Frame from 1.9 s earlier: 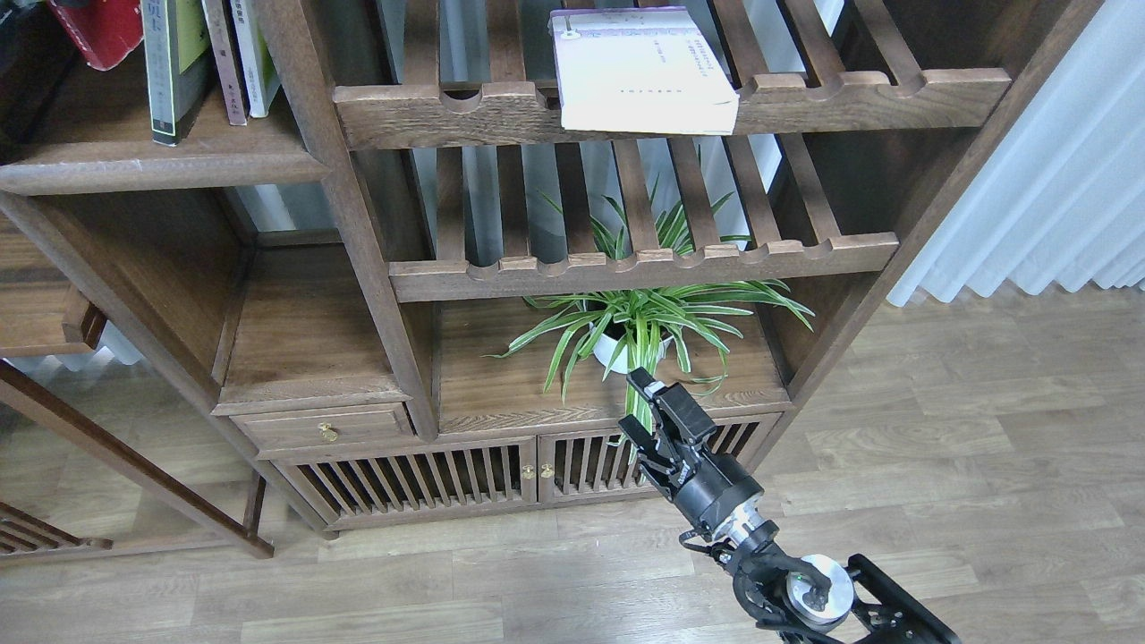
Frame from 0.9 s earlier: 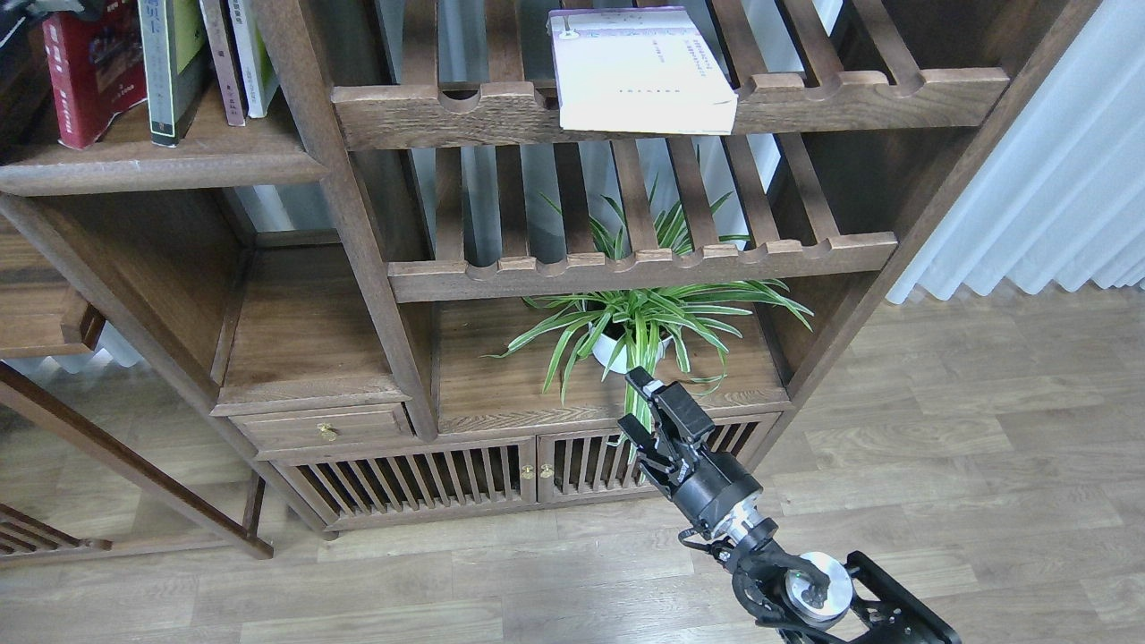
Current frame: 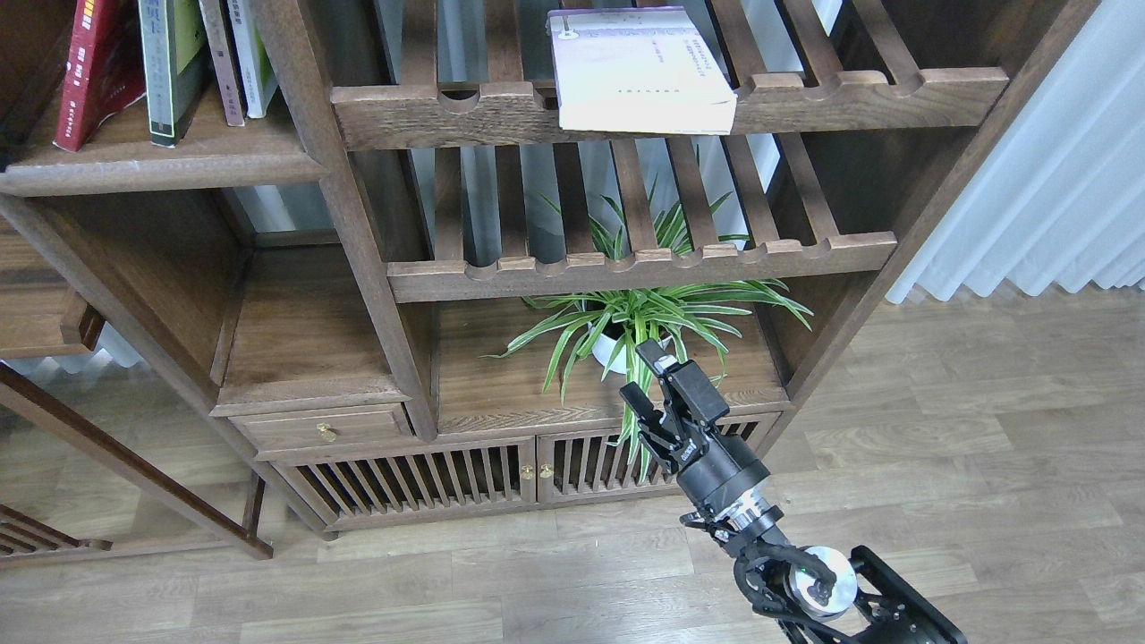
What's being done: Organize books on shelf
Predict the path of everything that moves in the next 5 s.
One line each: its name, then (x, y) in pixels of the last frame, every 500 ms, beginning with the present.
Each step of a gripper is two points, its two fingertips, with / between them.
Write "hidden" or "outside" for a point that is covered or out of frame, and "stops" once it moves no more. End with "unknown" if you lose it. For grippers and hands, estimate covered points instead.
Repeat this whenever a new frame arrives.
robot's left gripper: outside outside (149, 17)/(258, 71) (285, 204)/(357, 247) (365, 268)/(424, 315) (387, 268)/(446, 315) (382, 263)/(441, 309) (381, 258)/(441, 304) stops
robot's right gripper: (662, 350)/(599, 386) (666, 302)/(594, 341) (670, 228)/(591, 271) (656, 181)/(578, 222) (687, 133)/(609, 166) (680, 87)/(600, 119) (685, 106)/(605, 137) (668, 92)/(591, 123) (660, 71)/(594, 98) (640, 74)/(600, 90) (637, 70)/(632, 72)

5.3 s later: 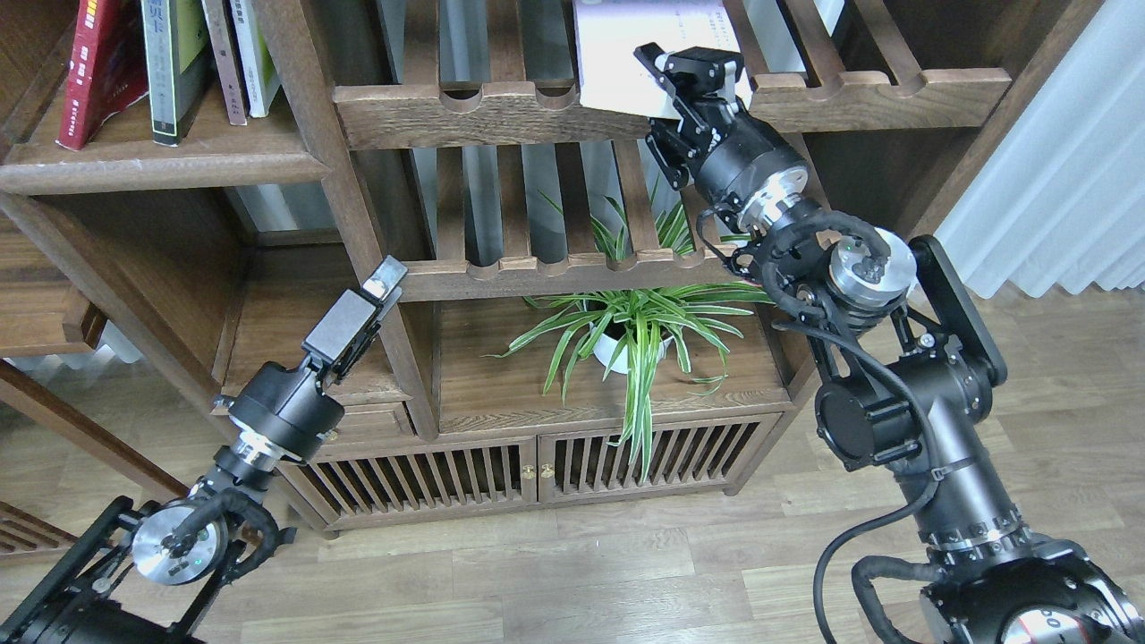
white book with lavender spine: (660, 48) (682, 67) (670, 116) (622, 156) (591, 174) (571, 180) (566, 175) (565, 165) (561, 153) (570, 108) (564, 63)
robot's left gripper: (389, 227)/(452, 273) (411, 172)/(474, 214) (436, 96)/(501, 145) (498, 123)/(557, 177) (522, 148)/(573, 198) (555, 173)/(560, 179) (564, 183)/(566, 185) (573, 190)/(573, 191) (552, 163)/(552, 163) (568, 106)/(568, 106) outside
robot's right gripper: (653, 55)/(649, 56) (691, 72)/(687, 73) (637, 186)/(634, 188) (611, 208)/(608, 211) (565, 258)/(562, 261) (567, 252)/(563, 256) (584, 226)/(577, 232) (622, 203)/(564, 256) (756, 156)/(675, 194) (804, 182)/(725, 204) (789, 204)/(714, 224)

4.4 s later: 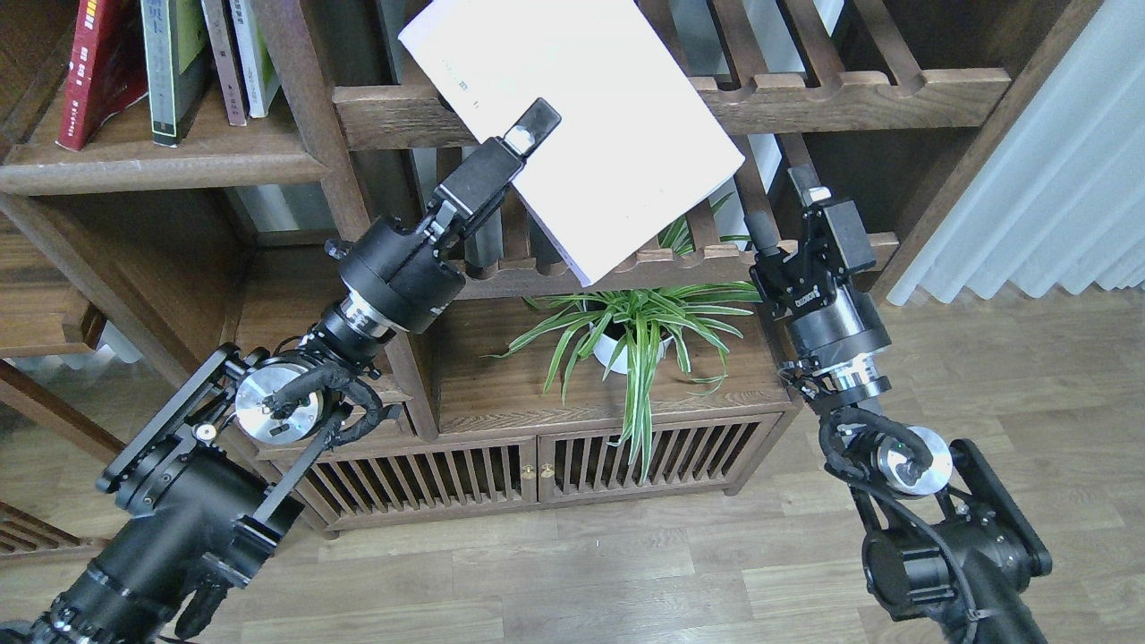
white book with lavender spine: (571, 115) (565, 69) (558, 24) (524, 4) hidden hidden (32, 2) (4, 4) hidden hidden hidden
robot's left gripper: (562, 112)/(562, 112) (609, 12)/(609, 12) outside outside outside outside outside outside outside outside outside
robot's right gripper: (808, 179)/(728, 201) (790, 203)/(715, 223) (786, 203)/(712, 224) (773, 211)/(700, 236) (756, 194)/(683, 222) (741, 194)/(668, 221) (717, 196)/(645, 225) (705, 205)/(634, 235) (698, 208)/(627, 240) (686, 220)/(616, 254) (671, 235)/(603, 273)

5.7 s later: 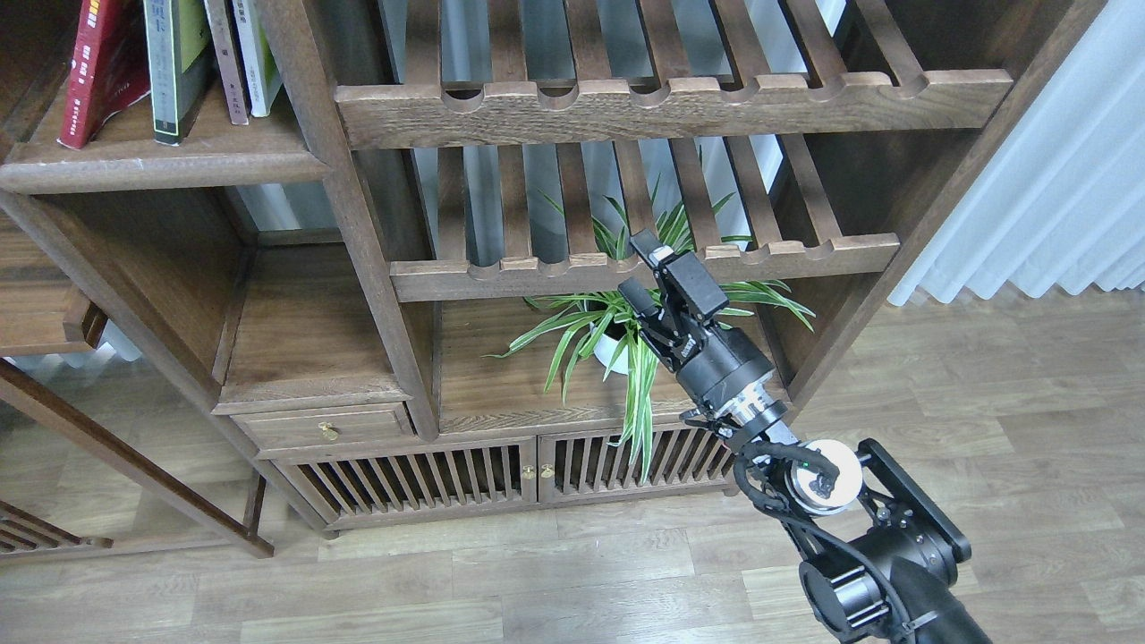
robot's right gripper: (660, 240)/(593, 281) (660, 240)/(592, 280) (661, 240)/(593, 280) (655, 241)/(588, 282) (654, 244)/(587, 286) (656, 244)/(589, 285) (654, 244)/(587, 285) (658, 229)/(589, 271) (655, 212)/(583, 256) (640, 167)/(566, 216) (631, 158)/(557, 209)

